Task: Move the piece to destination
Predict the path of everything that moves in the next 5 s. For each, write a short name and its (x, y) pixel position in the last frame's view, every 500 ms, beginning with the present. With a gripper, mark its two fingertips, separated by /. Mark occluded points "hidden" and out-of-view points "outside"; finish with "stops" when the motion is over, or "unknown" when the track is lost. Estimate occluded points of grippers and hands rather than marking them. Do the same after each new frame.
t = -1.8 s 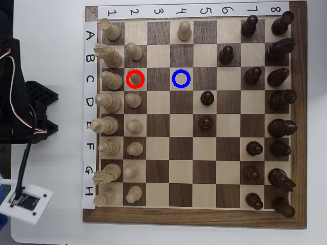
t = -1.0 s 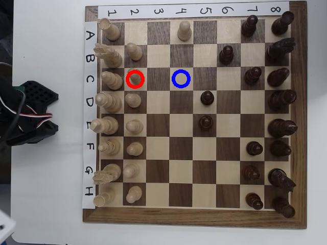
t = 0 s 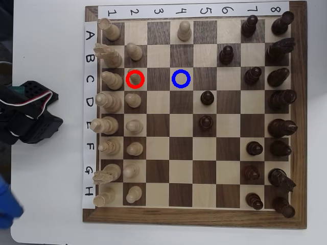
gripper: (31, 220)/(31, 220) (85, 159)/(85, 159) (108, 114)/(108, 114) (113, 88)/(113, 88) (117, 81)/(117, 82) (126, 75)/(126, 82) (134, 67)/(135, 76) (133, 71)/(134, 80) (132, 71)/(133, 82) (127, 71)/(128, 82) (124, 65)/(125, 76)

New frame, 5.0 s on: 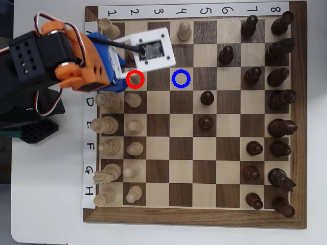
light wooden pawn: (135, 78) (135, 78) (135, 78) (135, 78) (135, 78) (135, 78) (135, 78) (135, 77) (136, 73) (143, 66) (161, 66)
gripper: (124, 65)/(125, 76) (130, 54)/(133, 67) (134, 59)/(137, 73) (136, 63)/(138, 76) (136, 65)/(139, 78) (136, 66)/(139, 79) (136, 66)/(137, 70) (132, 70)/(132, 74) (133, 66)/(133, 70) (141, 56)/(142, 60) (162, 59)/(163, 64)

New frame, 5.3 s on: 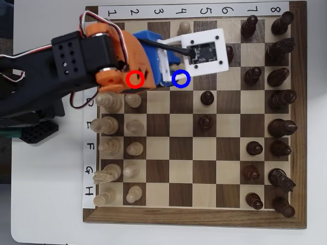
light wooden pawn: (174, 69) (180, 72) (182, 77) (179, 80) hidden hidden (181, 77) (181, 79) stops
gripper: (178, 63)/(178, 68) (186, 65)/(186, 70) (189, 73)/(189, 77) (186, 75)/(186, 79) (178, 77)/(178, 81) (179, 75)/(179, 79) (186, 69)/(186, 73) (185, 70)/(185, 74) (185, 70)/(185, 76) (186, 69)/(187, 82) (182, 65)/(183, 84)

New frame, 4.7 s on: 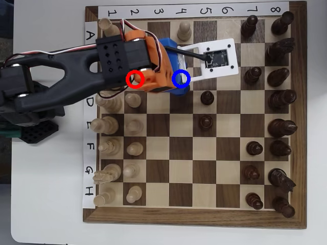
gripper: (186, 67)/(187, 81) (177, 62)/(178, 82) (134, 78)/(142, 98) (78, 182)/(77, 184) (2, 225)/(2, 225) (9, 214)/(9, 214) (20, 201)/(20, 201) (25, 198)/(25, 198) stops

